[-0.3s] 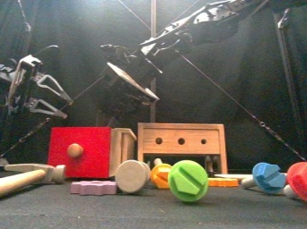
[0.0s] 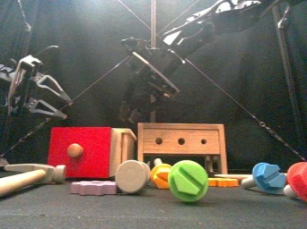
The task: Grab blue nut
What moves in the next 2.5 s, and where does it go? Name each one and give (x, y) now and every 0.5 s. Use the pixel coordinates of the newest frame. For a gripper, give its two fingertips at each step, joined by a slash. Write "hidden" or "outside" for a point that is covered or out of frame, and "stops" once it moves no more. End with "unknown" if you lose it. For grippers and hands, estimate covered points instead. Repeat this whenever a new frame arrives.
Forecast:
right gripper: (122, 120)/(132, 122) (158, 142)/(170, 143) (186, 162)/(199, 163) (188, 172)/(200, 174) (191, 178)/(204, 180) (190, 179)/(202, 181)

